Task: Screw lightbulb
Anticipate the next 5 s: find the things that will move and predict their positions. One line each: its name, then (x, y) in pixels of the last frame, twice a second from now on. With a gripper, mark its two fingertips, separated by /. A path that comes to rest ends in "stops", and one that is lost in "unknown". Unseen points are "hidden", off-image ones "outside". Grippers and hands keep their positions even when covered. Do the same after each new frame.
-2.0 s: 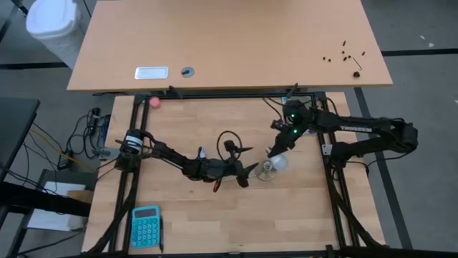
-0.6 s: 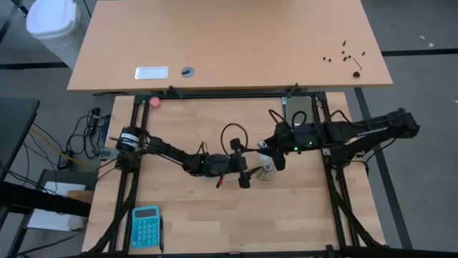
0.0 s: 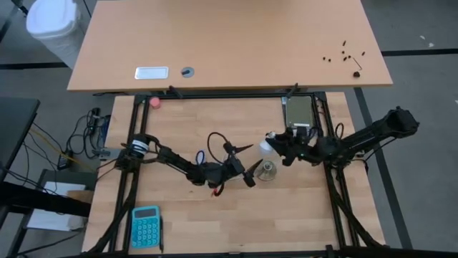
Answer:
robot's left gripper: (253, 144)/(262, 158) (257, 140)/(266, 154) (257, 138)/(266, 152) (257, 134)/(267, 148) (257, 136)/(267, 150) (257, 135)/(268, 151) (259, 135)/(270, 151) (259, 134)/(270, 150) (256, 134)/(268, 149) (259, 137)/(268, 150) (260, 138)/(269, 152)

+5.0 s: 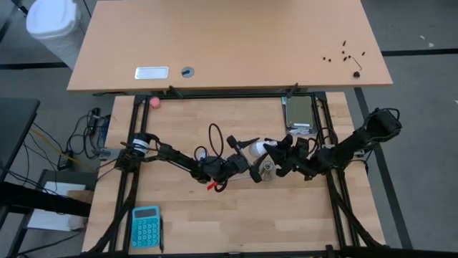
white lightbulb: (260, 148) (261, 149) (261, 150) (264, 152) (266, 153) (271, 157) (270, 163) (270, 164) (268, 159) (267, 155) (266, 151)
robot's left gripper: (260, 138)/(269, 151) (259, 139)/(269, 152) (259, 139)/(269, 153) (260, 140)/(269, 153) (265, 142)/(272, 156) (275, 147)/(279, 161) (271, 154)/(274, 169) (272, 159)/(273, 174) (271, 159)/(271, 174) (268, 152)/(268, 166) (267, 141)/(267, 155)
robot's right gripper: (264, 144)/(265, 139) (265, 146)/(267, 140) (268, 148)/(271, 138) (274, 144)/(281, 130) (285, 137)/(294, 125) (289, 137)/(299, 126) (289, 138)/(299, 126) (290, 143)/(300, 131) (289, 150)/(297, 137) stops

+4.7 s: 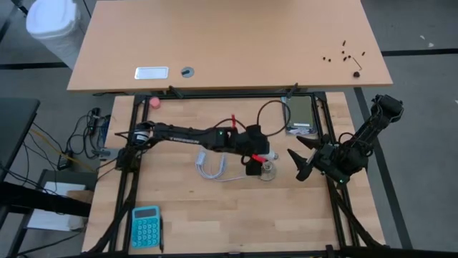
white lightbulb: (266, 153) (266, 149) (266, 146) (264, 149) (262, 153) (260, 157) (258, 160) (257, 160) (256, 160) (254, 159) (252, 158)
round lamp socket with white cord: (266, 171) (266, 171) (266, 171) (266, 171) (266, 171) (266, 171) (265, 171) (263, 172) (261, 170) (258, 168) (255, 167)
robot's left gripper: (267, 146)/(267, 160) (267, 140)/(267, 154) (268, 137)/(268, 151) (265, 141)/(265, 155) (263, 145)/(261, 159) (260, 151)/(257, 164) (259, 151)/(256, 164) (257, 151)/(254, 164) (257, 151)/(254, 165) (254, 151)/(250, 164) (253, 146)/(250, 159)
robot's right gripper: (288, 149)/(297, 137) (287, 150)/(295, 138) (285, 147)/(294, 136) (284, 149)/(292, 138) (282, 165)/(286, 153) (274, 178)/(278, 167) (266, 177)/(271, 166) (265, 180)/(269, 169) (268, 171)/(274, 160) (262, 167)/(267, 157) (261, 171)/(266, 160)

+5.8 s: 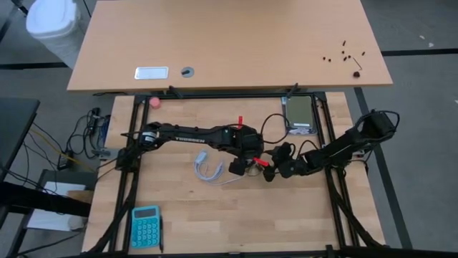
round lamp socket with white cord: (252, 166) (249, 165) (245, 164) (242, 162) (240, 159) hidden hidden hidden hidden (237, 162) (234, 164)
robot's left gripper: (251, 146)/(247, 159) (243, 147)/(239, 159) (240, 146)/(236, 158) (243, 145)/(237, 157) (245, 143)/(236, 153) (247, 140)/(238, 150) (246, 140)/(236, 149) (243, 141)/(233, 149) (242, 142)/(232, 150) (241, 145)/(231, 153) (239, 149)/(228, 156)
robot's right gripper: (258, 161)/(265, 152) (249, 161)/(257, 151) (248, 161)/(255, 150) (247, 160)/(254, 150) (246, 159)/(252, 148) (249, 162)/(254, 151) (251, 155)/(258, 146) (247, 149)/(254, 140) (251, 154)/(255, 143) (243, 160)/(245, 148) (237, 162)/(239, 149)

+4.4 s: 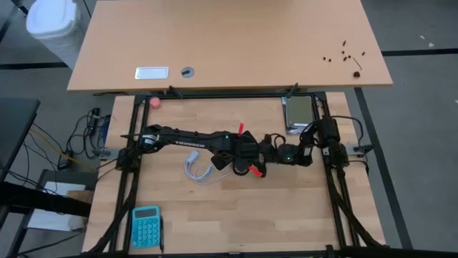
robot's right gripper: (245, 159)/(248, 147) (236, 161)/(238, 149) (239, 160)/(241, 148) (237, 162)/(240, 151) (236, 168)/(238, 156) (231, 160)/(235, 149) (228, 159)/(232, 148) (231, 161)/(235, 149) (238, 155)/(243, 144) (234, 153)/(238, 142) (234, 157)/(238, 146)

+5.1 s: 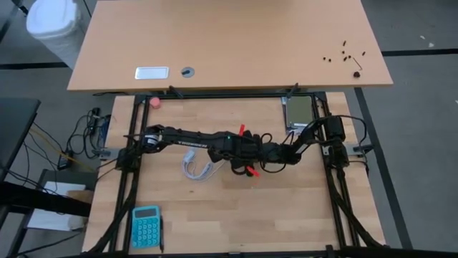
robot's left gripper: (238, 140)/(226, 145) (238, 139)/(227, 146) (238, 139)/(227, 146) (239, 139)/(228, 147) (238, 144)/(228, 150) (239, 144)/(227, 150) (238, 146)/(227, 152) (236, 145)/(225, 151) (237, 148)/(226, 154) stops

